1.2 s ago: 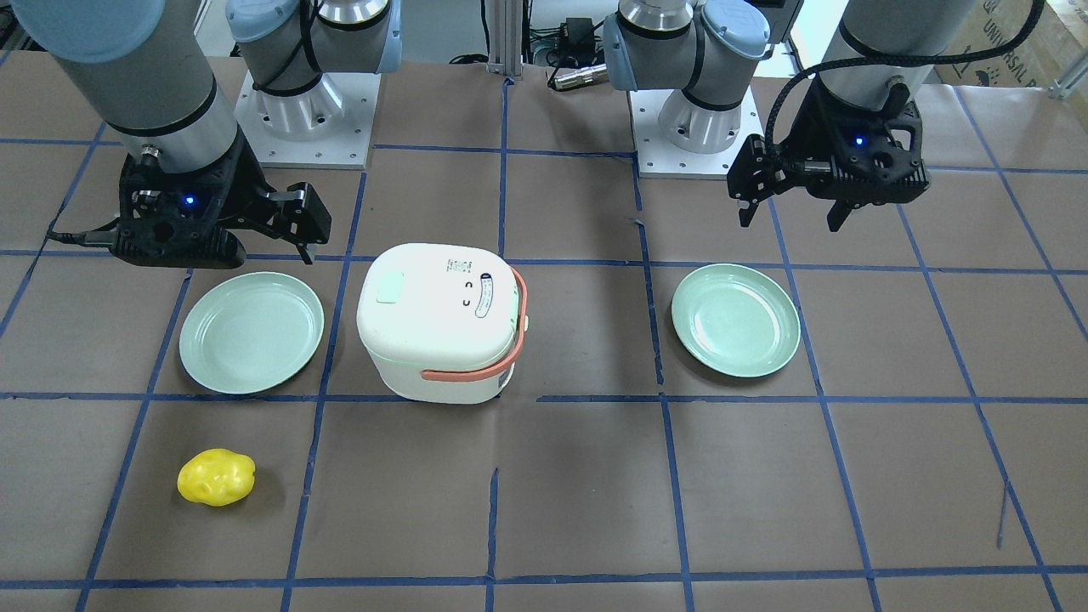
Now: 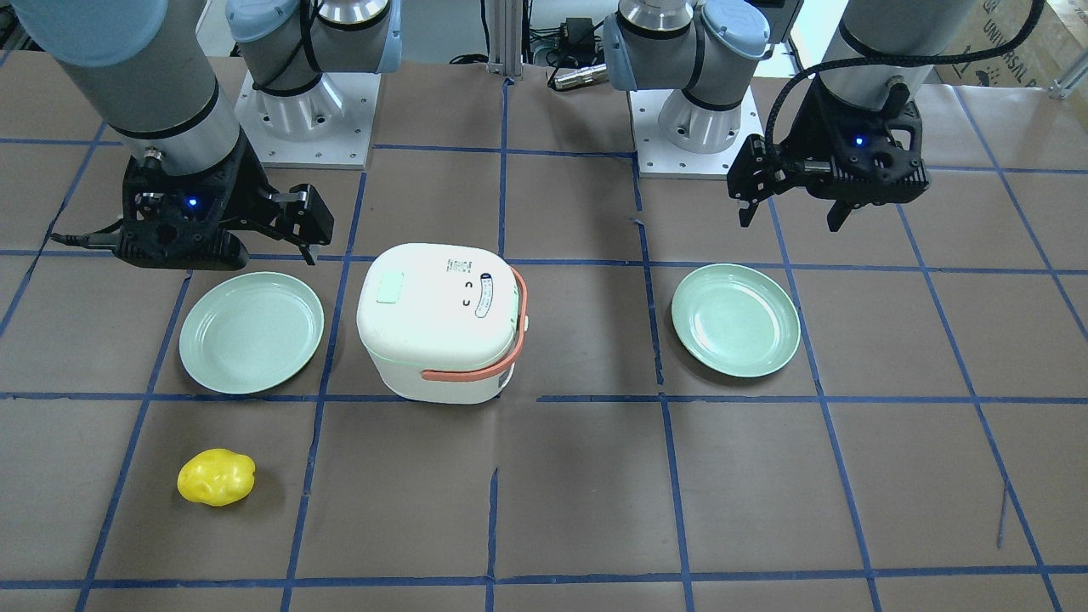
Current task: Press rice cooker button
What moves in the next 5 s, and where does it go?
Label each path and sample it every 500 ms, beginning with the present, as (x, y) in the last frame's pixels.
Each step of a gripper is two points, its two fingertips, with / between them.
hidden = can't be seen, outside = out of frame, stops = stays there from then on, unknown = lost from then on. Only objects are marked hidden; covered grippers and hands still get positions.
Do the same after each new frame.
robot's right gripper: (310, 258)/(222, 257) (313, 255)/(225, 254) (343, 248)/(257, 247) (375, 257)/(297, 255) (373, 267)/(352, 267) (373, 267)/(368, 267) (380, 270)/(376, 270) (387, 283)/(382, 284) (391, 288)/(386, 289) stops

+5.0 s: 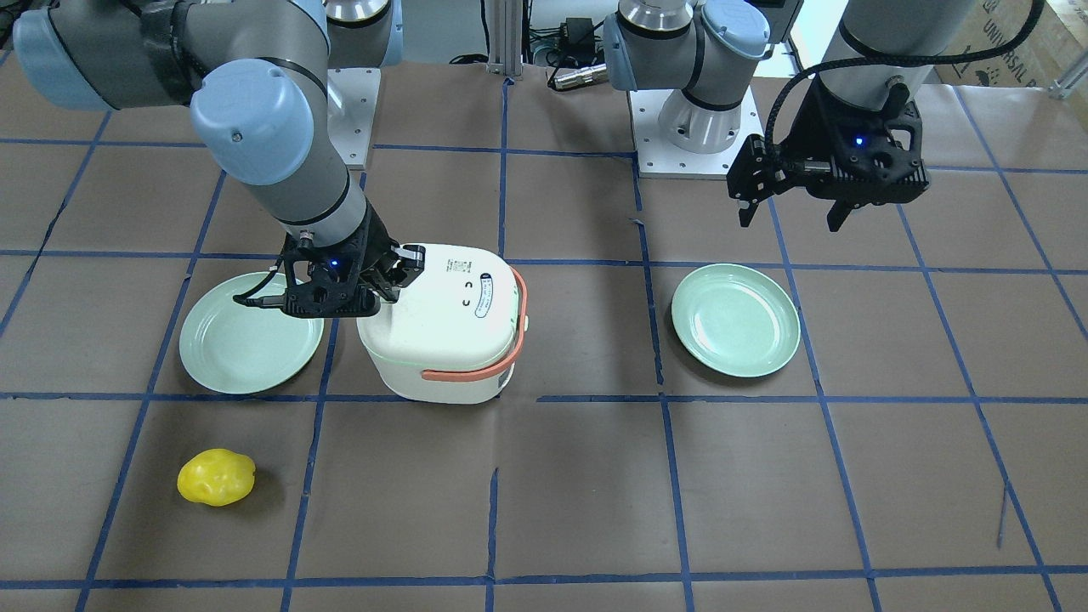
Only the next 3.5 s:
robot's right gripper: (393, 292)/(388, 292) (389, 292)/(382, 292) (366, 289)/(341, 289) (362, 286)/(275, 296) (345, 289)/(257, 298) (322, 288)/(234, 294) stops

